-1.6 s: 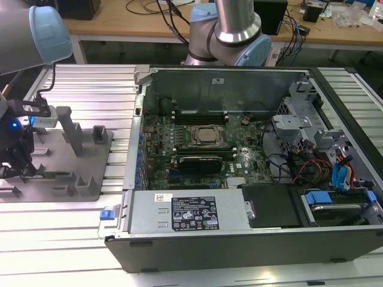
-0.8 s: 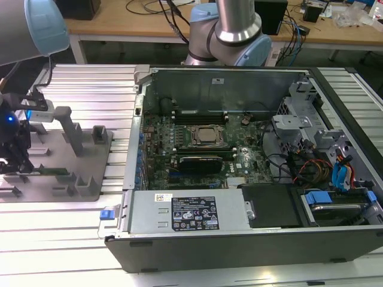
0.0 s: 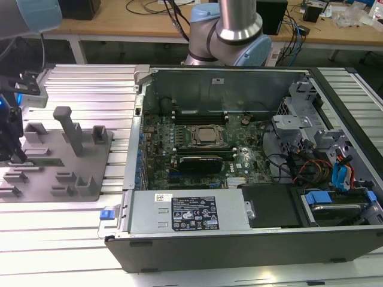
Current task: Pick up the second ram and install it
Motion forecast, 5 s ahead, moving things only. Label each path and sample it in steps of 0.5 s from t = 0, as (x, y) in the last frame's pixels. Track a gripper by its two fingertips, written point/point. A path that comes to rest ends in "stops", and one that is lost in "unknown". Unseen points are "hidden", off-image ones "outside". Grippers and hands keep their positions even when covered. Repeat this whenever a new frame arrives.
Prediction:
green RAM stick: (31, 162) (28, 152) (25, 142) (23, 132) (20, 122) (18, 116) (17, 111) (16, 106) (15, 101) (14, 99) (14, 97)
gripper: (17, 173)/(17, 173) (12, 165)/(12, 165) (3, 152)/(3, 152) outside outside outside outside outside outside outside outside

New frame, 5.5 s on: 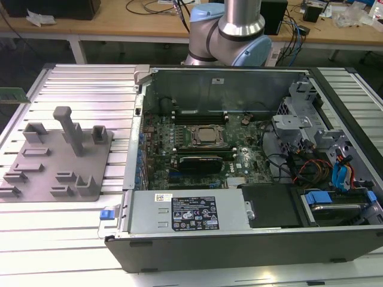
green RAM stick: (13, 96) (15, 95) (17, 95) (21, 95) (26, 95) (31, 95) (36, 95) (40, 95) (45, 95) (53, 95) (65, 94)
gripper: outside outside outside outside outside (8, 104)/(8, 104) (18, 104)/(18, 104) (27, 104)/(27, 104) (35, 103)/(35, 103) (43, 103)/(43, 103) (55, 103)/(55, 103)

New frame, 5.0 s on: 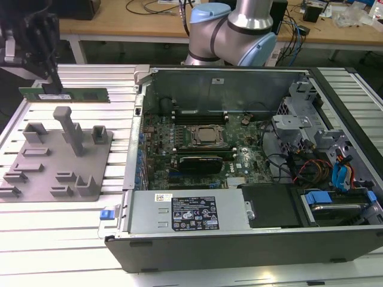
green RAM stick: (65, 94) (84, 94) (99, 95) (112, 95) (127, 95) (143, 95) (161, 95) (178, 95) (187, 97) (194, 99) (198, 102)
gripper: (55, 103)/(55, 103) (71, 103)/(71, 103) (89, 103)/(89, 103) (102, 103)/(102, 103) (116, 103)/(116, 103) (134, 102)/(134, 102) (151, 102)/(151, 102) (168, 102)/(168, 102) (182, 103)/(182, 103) (187, 105)/(187, 105) (189, 108)/(189, 108)

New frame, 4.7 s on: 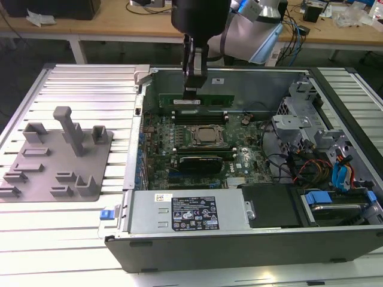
green RAM stick: (196, 100) (199, 103) (201, 105) (203, 106) (202, 109) (202, 112) (204, 116) (205, 119) (206, 122) (205, 123) (205, 125)
gripper: (187, 106)/(187, 106) (190, 109)/(190, 109) (193, 111)/(193, 111) (193, 113)/(193, 113) (193, 116)/(193, 116) (193, 119)/(193, 119) (196, 122)/(196, 122) (197, 125)/(197, 125) (197, 128)/(197, 128) (197, 129)/(197, 129) (196, 131)/(196, 131)

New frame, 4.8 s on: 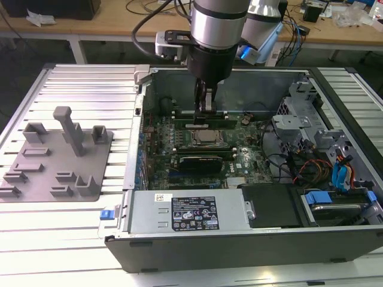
green RAM stick: (205, 124) (205, 125) (205, 126) (204, 127) (204, 127) (204, 128) (204, 129) (204, 132) (203, 134) (203, 135) (203, 138)
gripper: (196, 130)/(196, 130) (196, 132)/(196, 132) (196, 131)/(196, 131) (196, 131)/(196, 131) (196, 132)/(196, 132) (196, 133)/(196, 133) (196, 135)/(196, 135) (195, 138)/(195, 138) (195, 140)/(195, 140) stops

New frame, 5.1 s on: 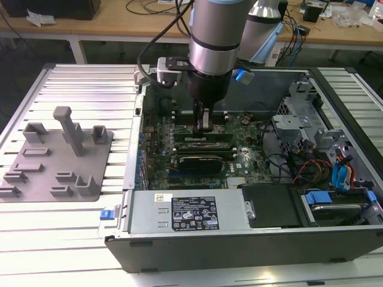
green RAM stick: (203, 138) (203, 140) (203, 141) (204, 142) (205, 143) (205, 143) stops
gripper: (195, 143)/(195, 143) (195, 146)/(195, 146) (195, 147)/(195, 147) (196, 148)/(196, 148) (196, 149)/(196, 149) stops

